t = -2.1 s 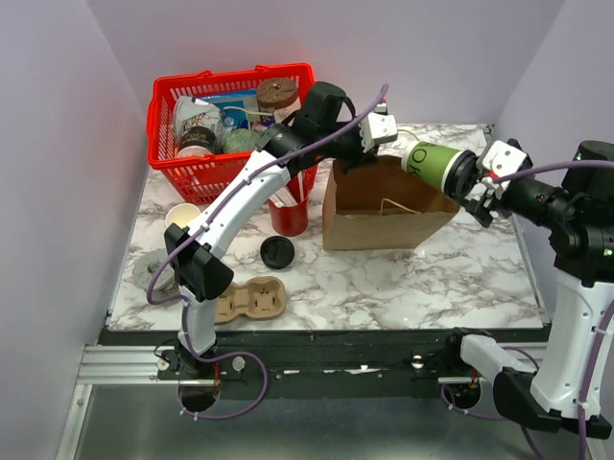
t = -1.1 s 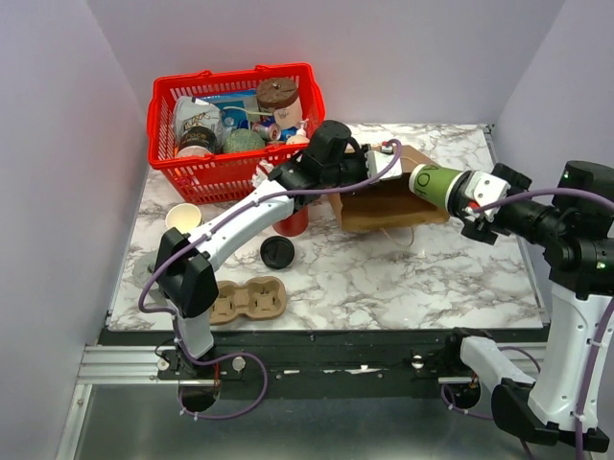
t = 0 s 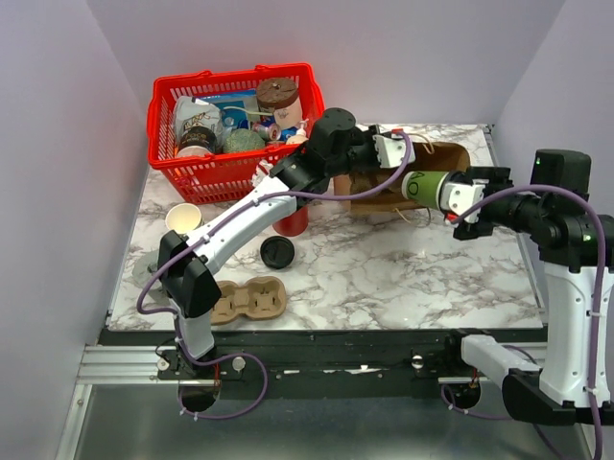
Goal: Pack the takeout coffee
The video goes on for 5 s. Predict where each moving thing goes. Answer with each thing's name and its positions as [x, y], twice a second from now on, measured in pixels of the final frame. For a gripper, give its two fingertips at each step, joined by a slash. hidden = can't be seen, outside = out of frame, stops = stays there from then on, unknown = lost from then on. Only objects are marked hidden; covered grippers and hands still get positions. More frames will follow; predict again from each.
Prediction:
green coffee cup with black lid: [435, 190] [430, 195] [423, 197] hidden hidden hidden hidden hidden hidden hidden hidden
brown paper bag: [401, 178] [399, 188] [399, 192] [398, 195] [397, 195] [401, 199] [401, 199] [409, 203] [412, 218] stops
robot's left gripper: [391, 143]/[391, 143] [392, 179]/[392, 179] [393, 176]/[393, 176] [394, 175]/[394, 175] [394, 174]/[394, 174] [394, 176]/[394, 176] [393, 174]/[393, 174] [396, 175]/[396, 175] [403, 194]/[403, 194] stops
robot's right gripper: [456, 212]/[463, 174] [450, 215]/[455, 179] [437, 220]/[433, 187] [434, 206]/[429, 175] [430, 210]/[426, 180] [420, 210]/[417, 181] [415, 208]/[412, 179] [419, 213]/[417, 184] [419, 237]/[418, 207] [427, 240]/[430, 210] [428, 236]/[433, 206]

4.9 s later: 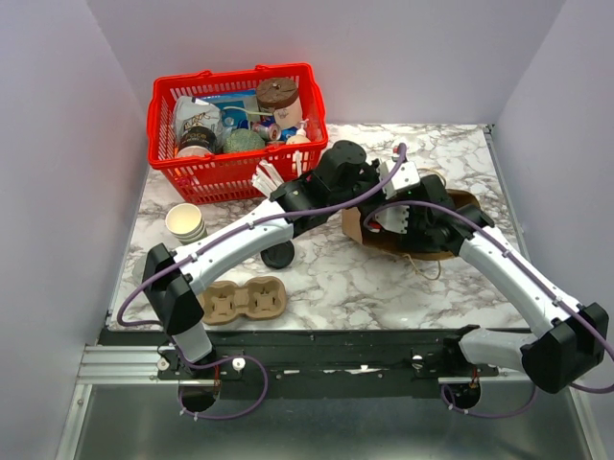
brown paper bag: [410, 218] [408, 218] [407, 219] [405, 214] [404, 206] [396, 195] [393, 192] [398, 194] [401, 196] [401, 194] [398, 189]
robot's left gripper: [399, 194]/[399, 194] [396, 195]/[396, 195] [397, 197]/[398, 200] [389, 185]/[391, 192] [387, 181]/[389, 185] [381, 171]/[384, 178] [374, 159]/[382, 174] [371, 151]/[381, 170] [367, 151]/[377, 169] [356, 148]/[367, 168] [356, 153]/[367, 173]
robot's right gripper: [429, 237]/[433, 207] [426, 233]/[432, 203] [425, 233]/[431, 203] [420, 225]/[427, 196] [412, 216]/[418, 188] [410, 211]/[415, 184] [411, 210]/[414, 183] [415, 209]/[419, 182] [419, 211]/[423, 178] [422, 209]/[429, 175] [420, 194]/[432, 159]

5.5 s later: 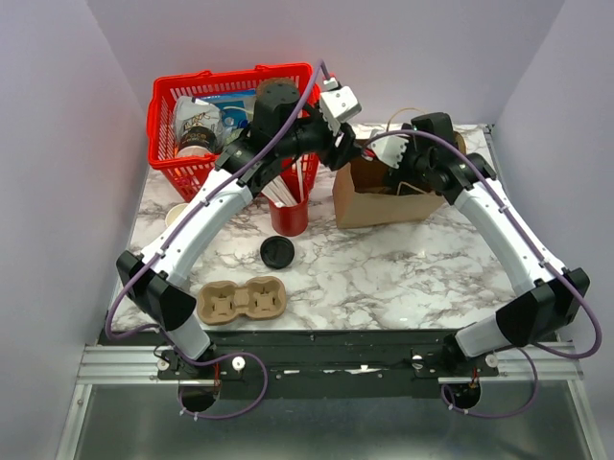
white wrapped straw: [300, 183] [300, 183] [300, 183] [300, 183] [300, 183] [299, 181] [295, 173] [312, 112] [349, 109] hidden hidden
robot's left gripper: [353, 130]/[365, 150] [345, 127]/[359, 149] [293, 136]/[311, 156] [279, 155]/[293, 166] [296, 163]/[306, 169] [303, 163]/[312, 167] [303, 162]/[303, 162] [312, 79]/[312, 79] [361, 91]/[362, 91] [342, 81]/[361, 100] [287, 77]/[316, 102]
robot's right gripper: [411, 178]/[425, 144] [410, 149]/[429, 114] [419, 107]/[448, 72] [427, 84]/[470, 56] [424, 140]/[468, 108] [417, 147]/[457, 115] [418, 139]/[459, 109] [429, 125]/[472, 100] [440, 122]/[484, 102] [431, 136]/[472, 115] [428, 132]/[470, 117]

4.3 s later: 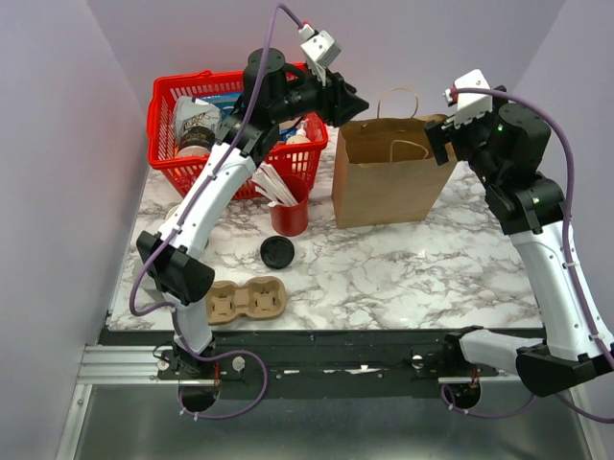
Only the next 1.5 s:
robot's left gripper: [355, 89]/[367, 102] [309, 72]/[335, 98] [252, 91]/[283, 110] [190, 68]/[228, 79]
robot's right gripper: [437, 131]/[480, 110] [429, 135]/[470, 116] [432, 120]/[475, 108] [455, 71]/[504, 66]

